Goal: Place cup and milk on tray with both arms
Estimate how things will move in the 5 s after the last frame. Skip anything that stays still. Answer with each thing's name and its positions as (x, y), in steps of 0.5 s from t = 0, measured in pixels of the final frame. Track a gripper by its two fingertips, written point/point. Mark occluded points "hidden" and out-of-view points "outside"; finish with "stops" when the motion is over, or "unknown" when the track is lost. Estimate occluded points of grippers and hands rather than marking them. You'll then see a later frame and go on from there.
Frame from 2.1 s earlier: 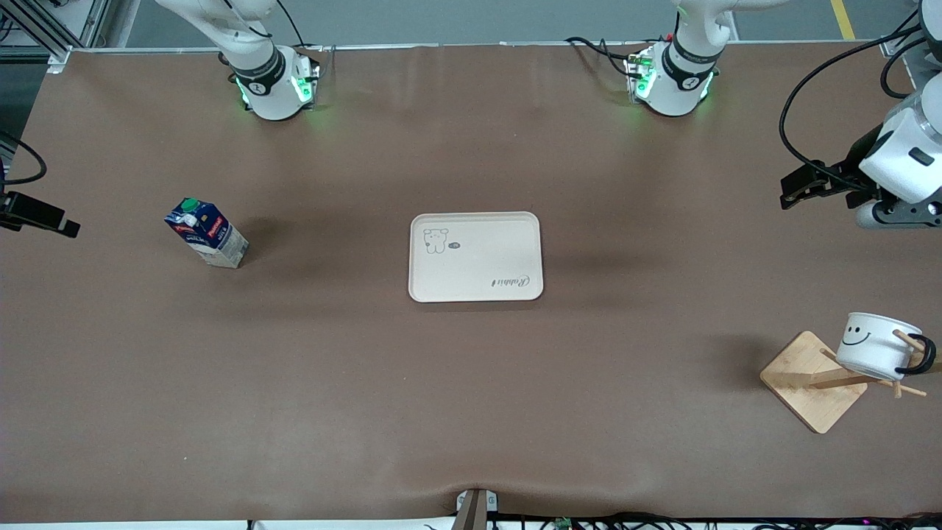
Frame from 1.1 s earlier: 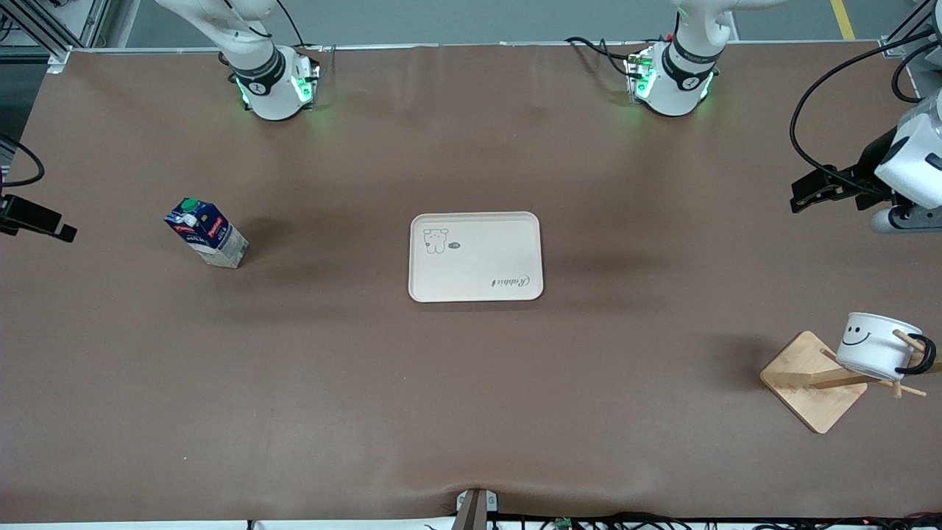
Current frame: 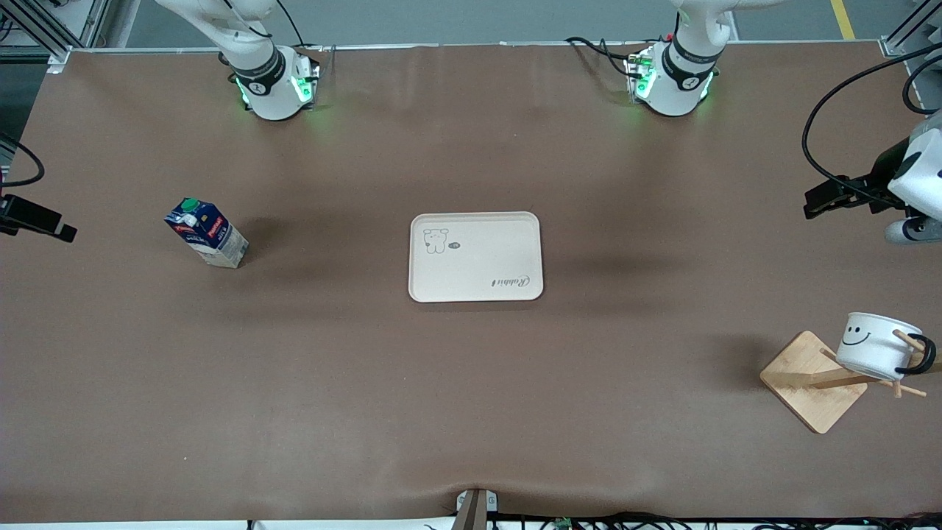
robot's left gripper: (809, 214)/(869, 208) (817, 234)/(874, 226) (825, 259)/(876, 249) (833, 264)/(884, 254) (850, 266)/(903, 257) (844, 262)/(897, 253) (847, 262)/(899, 253) (853, 266)/(906, 256) (880, 284)/(931, 271) (850, 309)/(892, 295) (840, 324)/(876, 311)

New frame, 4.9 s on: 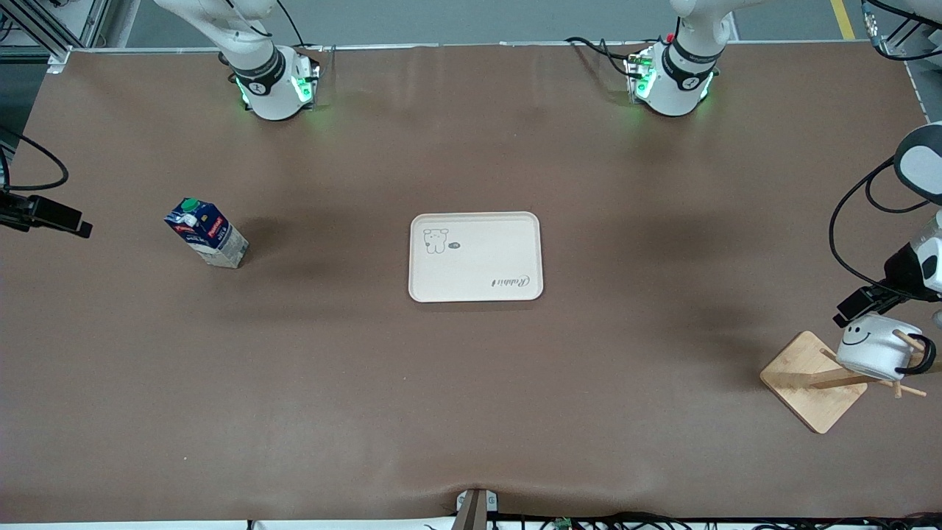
white smiley mug: (880, 346) (880, 346) (880, 346) (880, 346) (880, 346) (879, 347) (877, 347) (863, 339) (842, 320) (774, 299) (732, 286)
robot's left gripper: (841, 323)/(877, 310) (843, 327)/(871, 318) (843, 328)/(865, 321) (840, 330)/(858, 324) (842, 329)/(860, 325) (845, 329)/(855, 326) (839, 331)/(844, 330) (828, 319)/(833, 318) (812, 298)/(817, 298) (767, 272)/(772, 273) (662, 246)/(667, 246)
robot's right gripper: (31, 226)/(87, 231) (37, 226)/(93, 232) (40, 227)/(95, 232) (41, 226)/(96, 232) (47, 225)/(102, 230) stops

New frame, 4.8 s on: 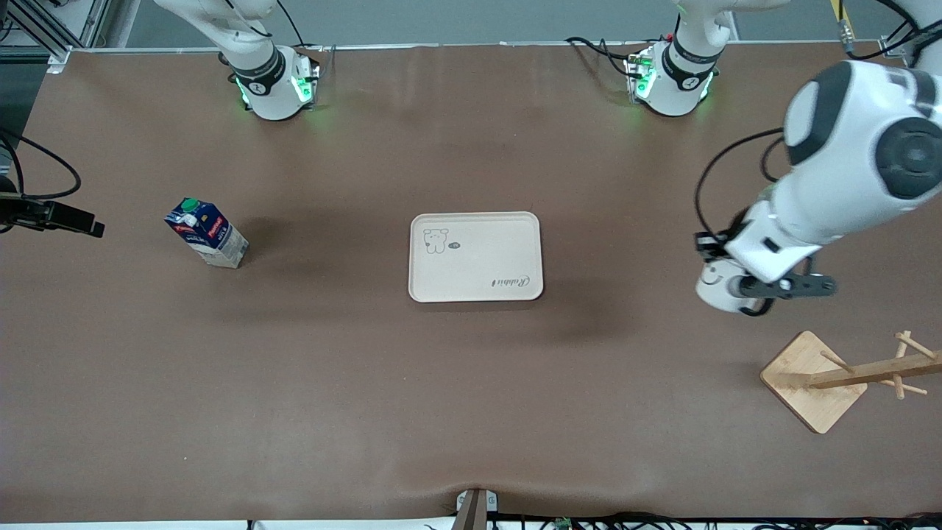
white smiley mug: (732, 286) hidden hidden (521, 227) stops
blue and white milk carton: (209, 234) (209, 234) (209, 234) (209, 234) (209, 232) (208, 229) (208, 225) (265, 200) (376, 199) (419, 216) (436, 229)
robot's left gripper: (706, 256)/(711, 256) (598, 234)/(602, 233) (527, 224)/(531, 223) (505, 222)/(509, 221) (494, 222)/(498, 220) (494, 229)/(505, 223) (488, 251)/(524, 232) (615, 284)/(658, 261) (726, 269)/(780, 253) (780, 242)/(840, 227) (785, 200)/(847, 187)
robot's right gripper: (46, 225)/(100, 231) (64, 230)/(114, 237) (87, 236)/(134, 243) (123, 219)/(166, 230) (153, 211)/(192, 220) (169, 216)/(206, 225) (178, 208)/(206, 215) (218, 184)/(249, 187) (353, 178)/(383, 179) (412, 197)/(440, 199) (416, 212)/(444, 217)

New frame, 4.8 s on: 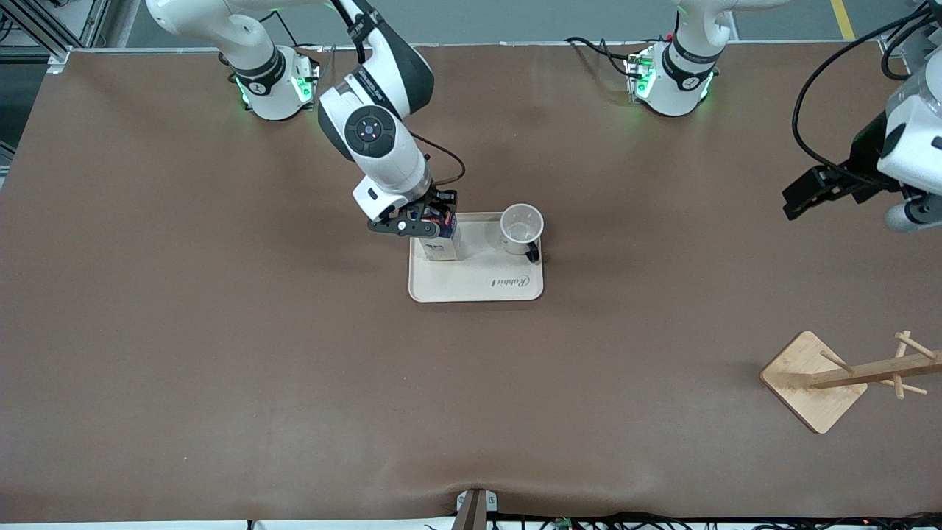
robot's left gripper: (790, 213)/(852, 198) (778, 202)/(840, 190) (789, 200)/(853, 196) stops
robot's right gripper: (417, 210)/(445, 212) (412, 213)/(451, 222) (368, 195)/(414, 208) (256, 214)/(308, 227) (133, 216)/(193, 222) (34, 209)/(94, 210) (38, 210)/(98, 209) (38, 210)/(98, 209) (35, 216)/(95, 214) (27, 236)/(89, 236) (28, 239)/(89, 238)

